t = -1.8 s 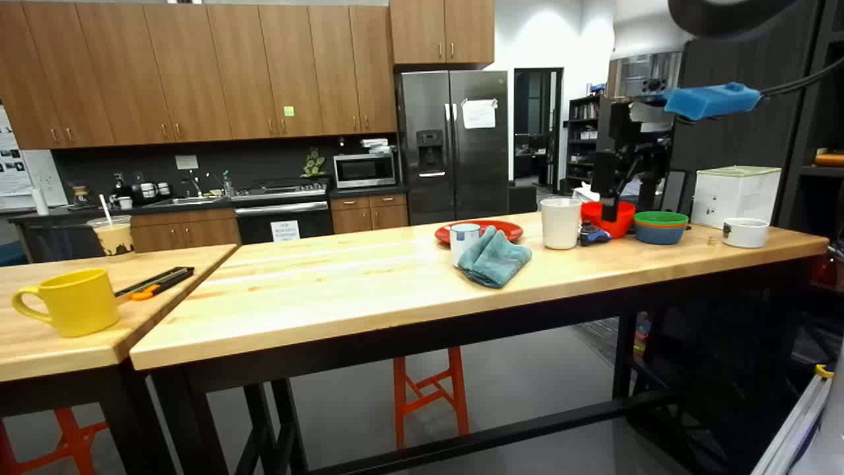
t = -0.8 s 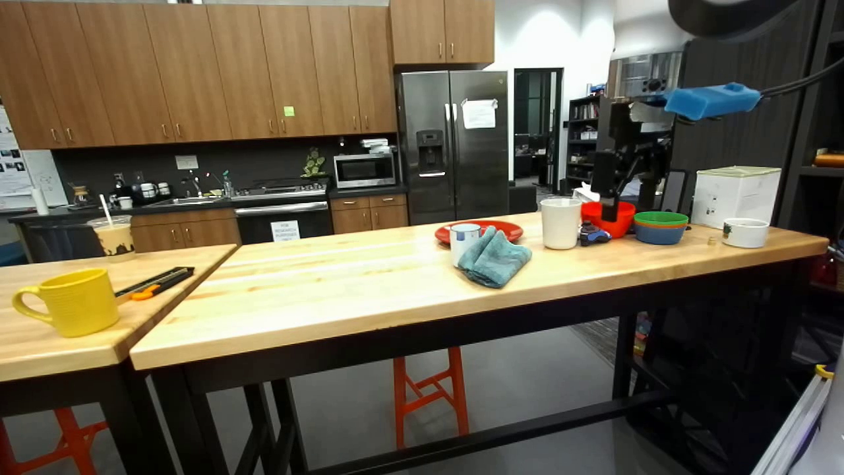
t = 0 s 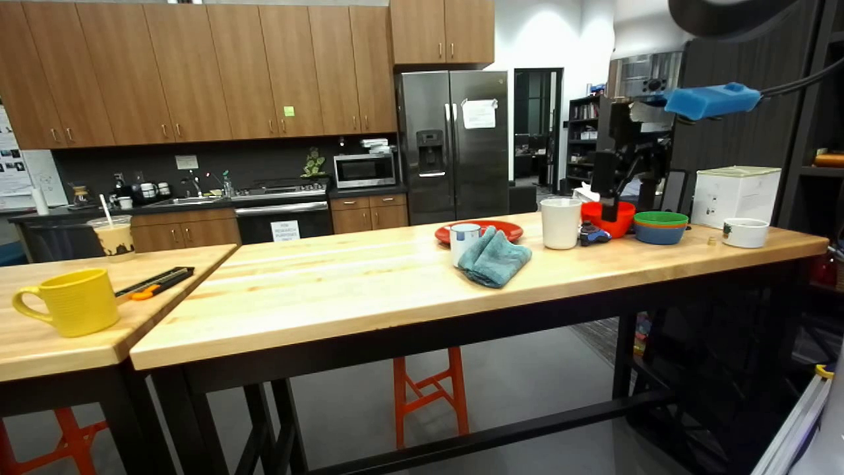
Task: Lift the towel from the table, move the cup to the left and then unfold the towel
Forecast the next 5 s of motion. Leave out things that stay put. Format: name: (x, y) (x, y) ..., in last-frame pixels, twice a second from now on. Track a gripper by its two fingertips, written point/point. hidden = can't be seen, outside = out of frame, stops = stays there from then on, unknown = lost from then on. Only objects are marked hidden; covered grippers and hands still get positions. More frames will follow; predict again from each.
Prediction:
black robot gripper: (608, 219)/(645, 208) (608, 219)/(645, 208) (608, 219)/(645, 208) (606, 220)/(643, 210) (583, 239)/(618, 226) (557, 255)/(589, 240) (524, 258)/(553, 243) (507, 258)/(533, 242) (494, 260)/(519, 243) (489, 265)/(514, 246) (489, 269)/(513, 248)

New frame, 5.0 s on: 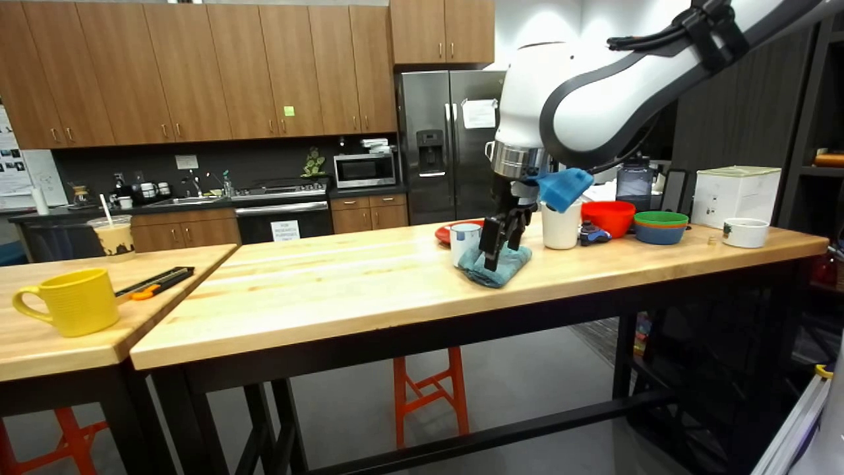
black robot gripper: (489, 269)/(513, 248) (489, 269)/(513, 248) (490, 270)/(513, 249) (491, 270)/(513, 251) (482, 275)/(503, 253) (477, 277)/(495, 253) (479, 274)/(494, 251) (479, 279)/(493, 255) (480, 284)/(492, 259) (479, 284)/(490, 262) (479, 284)/(488, 266)

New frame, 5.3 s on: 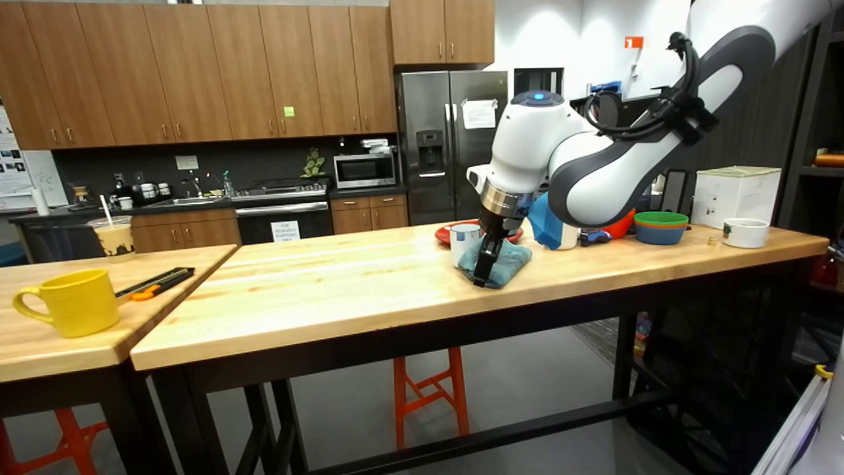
teal towel: (493, 263) (495, 262) (496, 261) (502, 254) (517, 236) (531, 217) (537, 197) (531, 169) (528, 167) (509, 197) (491, 228)
black robot gripper: (479, 284)/(487, 268) (479, 274)/(486, 262) (480, 264)/(485, 257) (490, 245)/(494, 242) (520, 209)/(524, 206) (542, 173)/(546, 171) (537, 146)/(541, 144) (533, 120)/(537, 118) (526, 118)/(530, 117) (500, 150)/(504, 150) (473, 182)/(477, 183)

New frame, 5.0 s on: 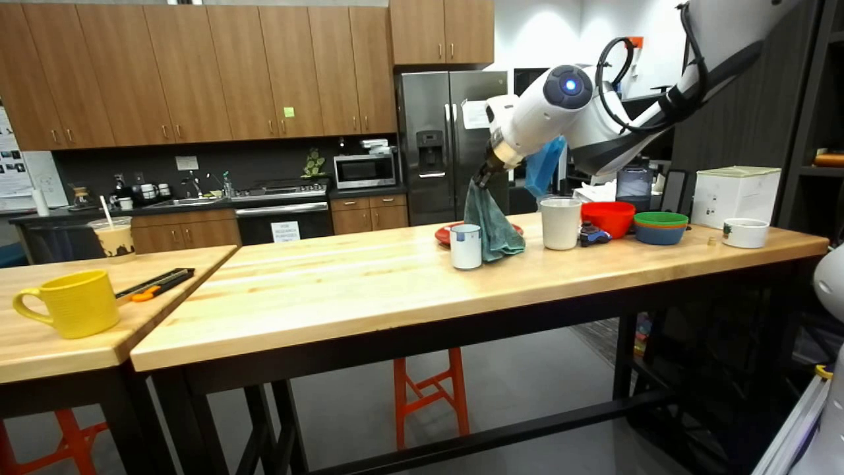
teal towel: (491, 228) (486, 234) (482, 240) (464, 246) (438, 252) (438, 244) (439, 229) (454, 181) (479, 159) (480, 168) (482, 231)
small white cup with blue pattern: (466, 245) (462, 247) (458, 248) (440, 252) (414, 259) stops
black robot gripper: (473, 182)/(477, 183) (459, 199)/(463, 200) (444, 216)/(448, 217) (419, 225)/(423, 226) (388, 228)/(392, 230) (402, 206)/(406, 207) (420, 179)/(424, 180) (458, 129)/(462, 130) (475, 104)/(479, 105) (480, 109)/(484, 110) (486, 187)/(490, 188)

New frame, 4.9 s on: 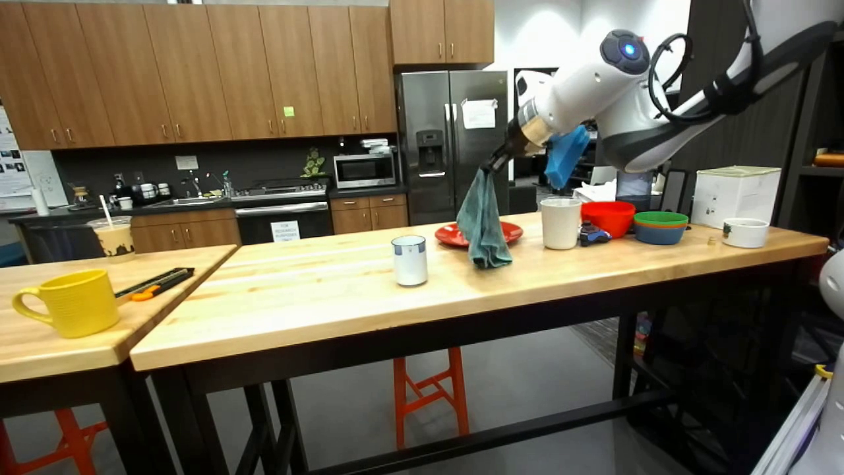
teal towel: (483, 223) (481, 254) (494, 250) (566, 216) (613, 183) (603, 210) (572, 265) (539, 332) (461, 391) (469, 321) (474, 263)
black robot gripper: (483, 169)/(487, 170) (496, 236)/(500, 237) (519, 219)/(523, 221) (568, 160)/(572, 161) (614, 119)/(618, 120) (597, 151)/(601, 152) (550, 226)/(554, 227) (511, 309)/(515, 307) (497, 315)/(502, 314) (478, 251)/(483, 251) (465, 198)/(469, 198)

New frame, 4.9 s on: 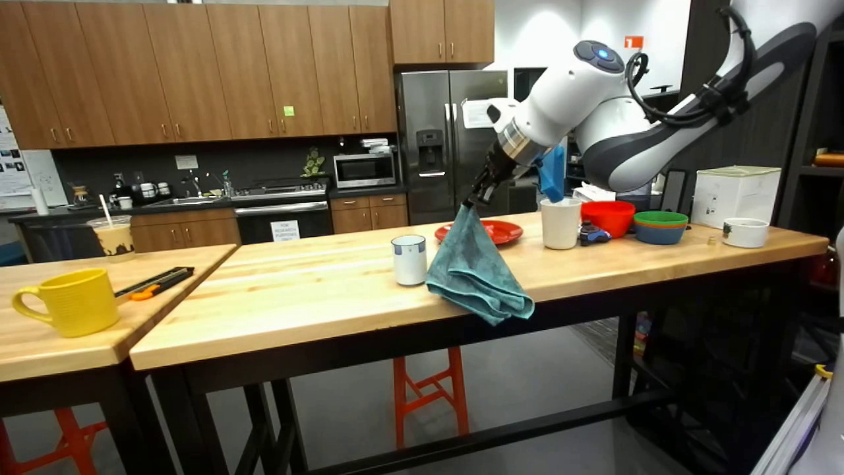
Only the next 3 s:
teal towel: (475, 270) (474, 244) (485, 245) (510, 248) (524, 249) stops
black robot gripper: (464, 205)/(468, 205) (467, 183)/(471, 183) (494, 200)/(498, 199) (548, 240)/(552, 239) (571, 263)/(575, 259) stops

